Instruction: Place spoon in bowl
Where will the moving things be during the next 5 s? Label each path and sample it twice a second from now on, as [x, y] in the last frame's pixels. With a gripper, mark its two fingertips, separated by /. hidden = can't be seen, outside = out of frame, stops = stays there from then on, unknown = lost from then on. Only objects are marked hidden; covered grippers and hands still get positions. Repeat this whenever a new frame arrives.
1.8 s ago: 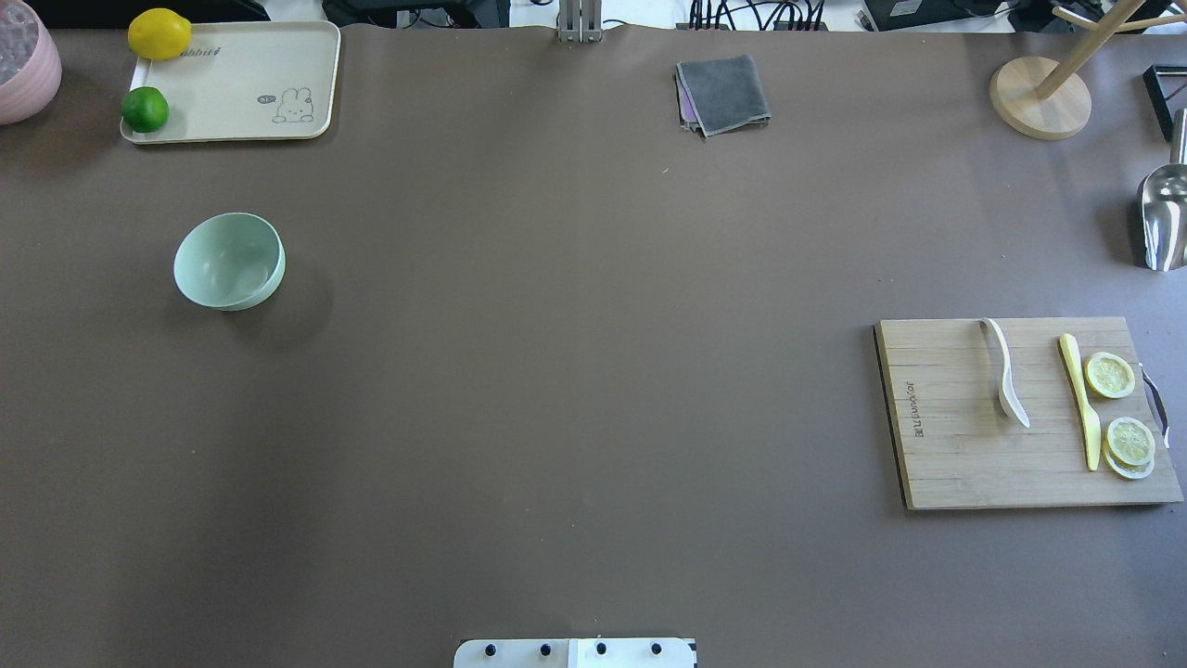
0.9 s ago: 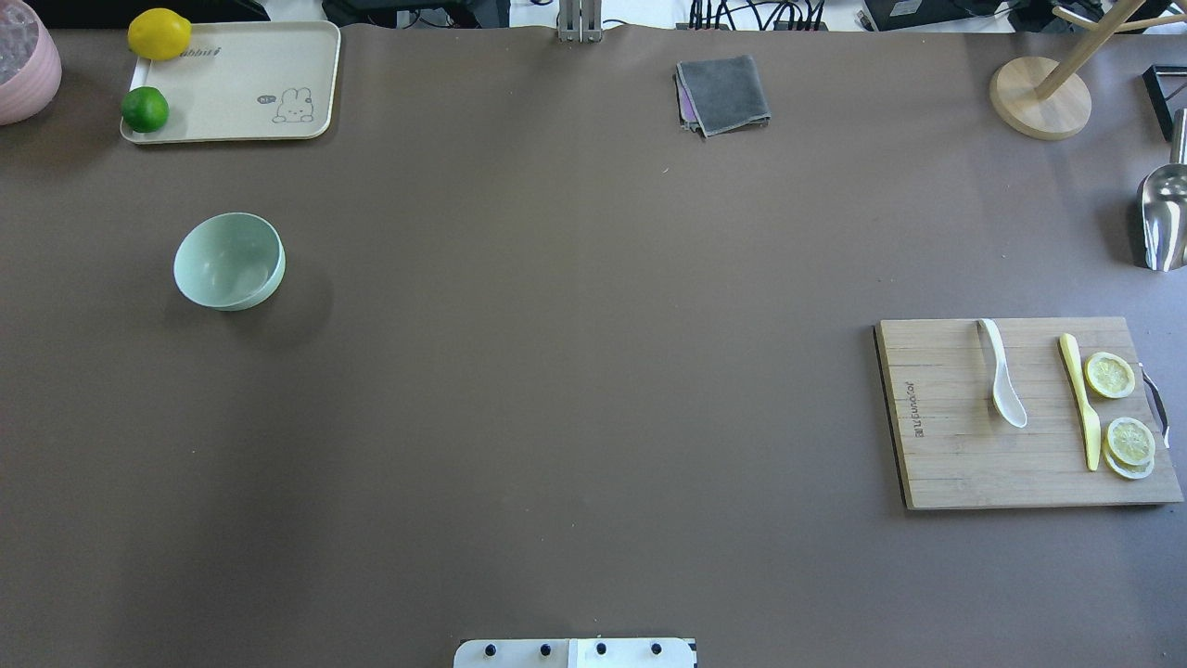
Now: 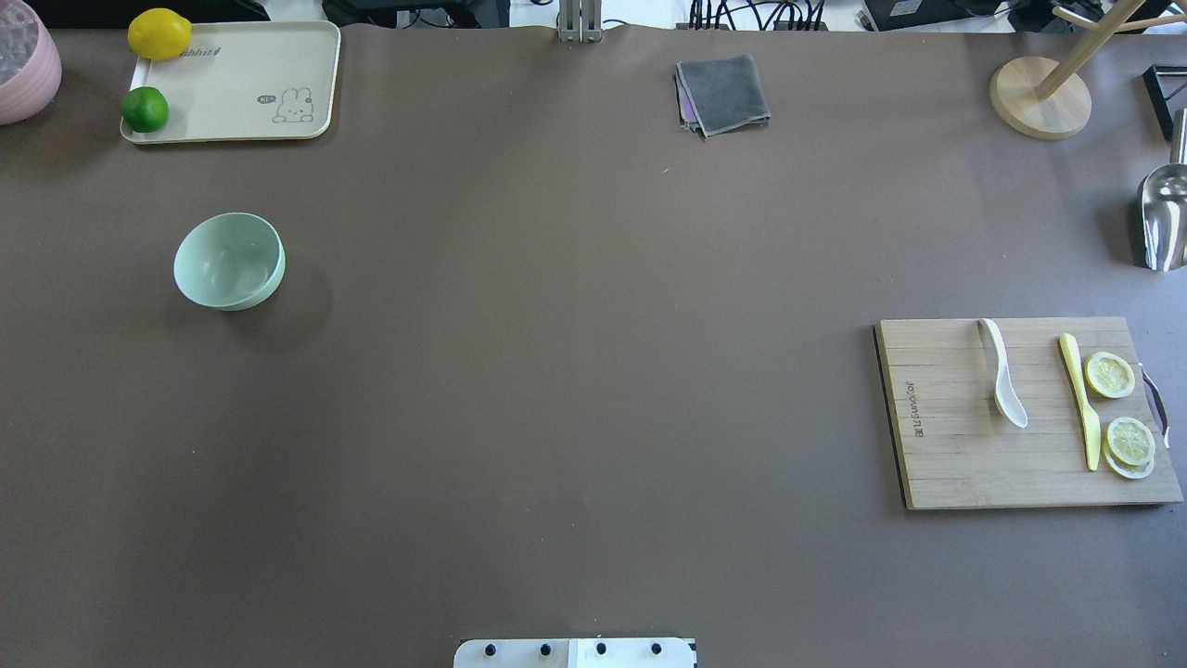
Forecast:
mint green bowl: [230, 262] [230, 262] [230, 262] [230, 262] [230, 262] [230, 262] [233, 262] [289, 264] [390, 270] [491, 279] [582, 329]
robot's left gripper: outside outside outside [54, 206]/[105, 226] [107, 226]/[157, 246] [163, 237]/[211, 257] [189, 257]/[230, 276] [239, 250]/[241, 251] [312, 233]/[315, 234] [462, 282]/[465, 282] [539, 324]/[544, 324]
robot's right gripper: outside outside outside [1112, 272]/outside [1088, 276]/[1161, 275] stops

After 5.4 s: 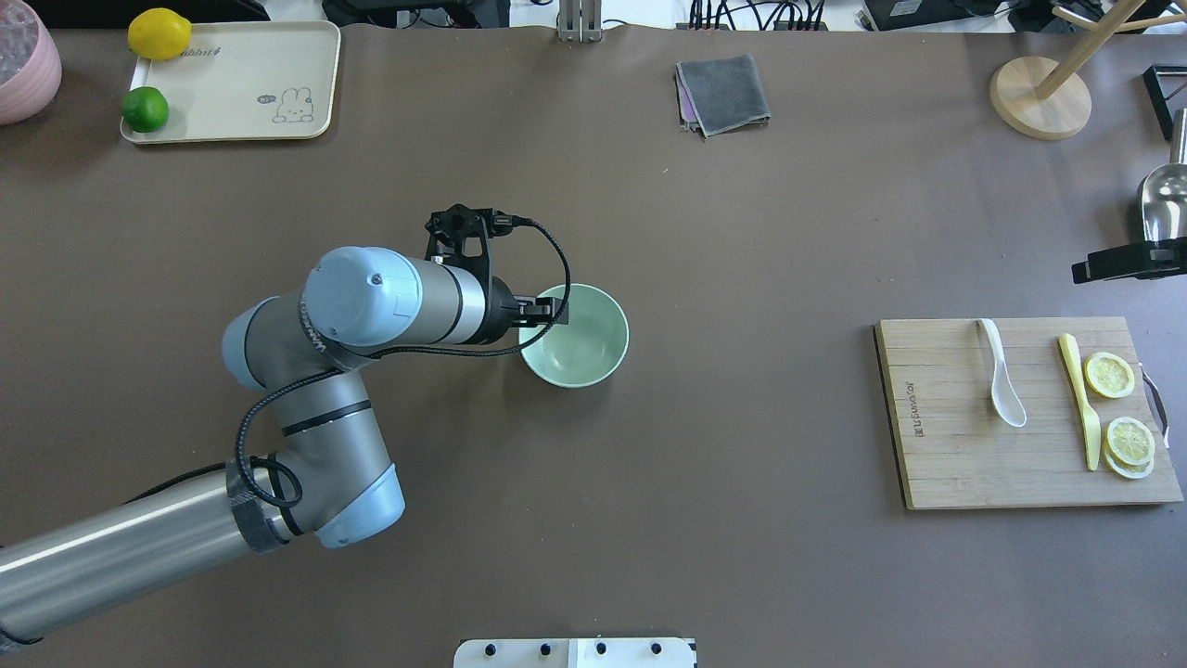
white ceramic spoon: [1005, 379] [1005, 379] [1005, 379] [1005, 379] [1005, 379] [1005, 379] [1001, 377] [930, 358] [860, 339] [758, 328] [609, 311]
robot's left gripper: [515, 315]/[557, 314] [349, 226]/[412, 227] [53, 181]/[112, 198] outside outside stops
robot's right gripper: [1078, 274]/[1148, 270] [1066, 274]/[1135, 271] [1026, 289]/[1097, 292] [1004, 325]/[1076, 328] [982, 348]/[1045, 351] [979, 348]/[1031, 352] [979, 348]/[1013, 353] [976, 347]/[988, 349] [894, 311]/[906, 315] [735, 299]/[746, 306] [618, 281]/[627, 290]

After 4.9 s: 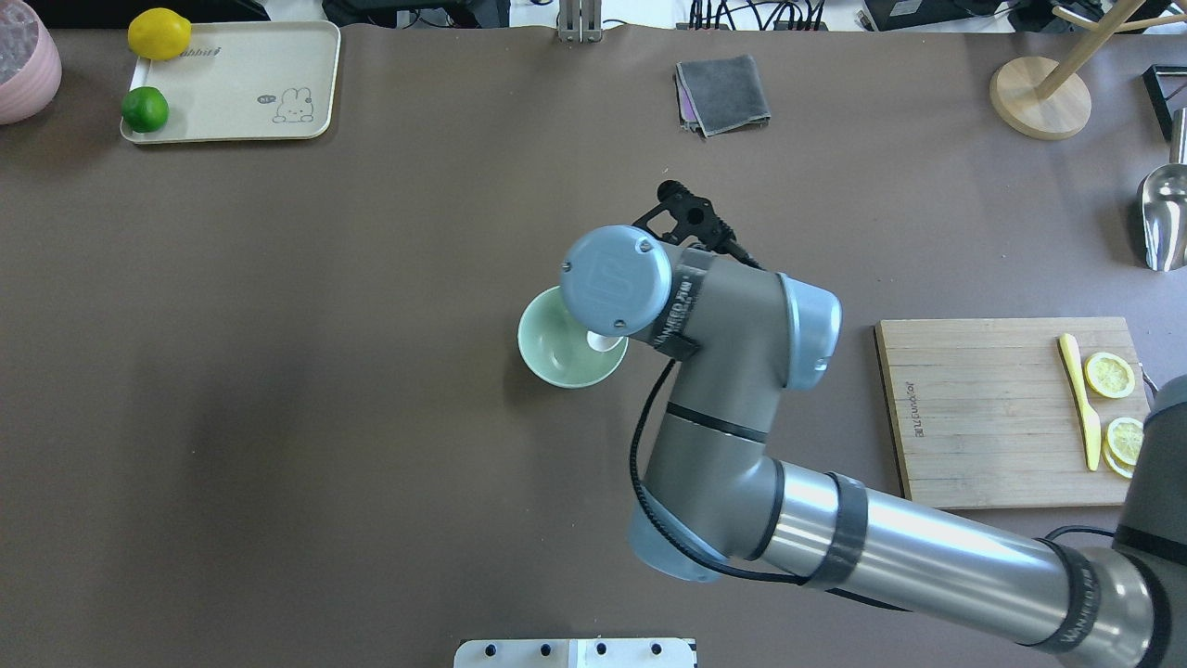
white ceramic spoon: [619, 310] [583, 315] stops
robot's right gripper: [637, 285]/[646, 294] [601, 276]/[611, 287] [591, 264]/[638, 299] [699, 251]/[774, 268] [855, 234]/[937, 228] [1059, 230]/[1142, 210] outside outside outside outside outside

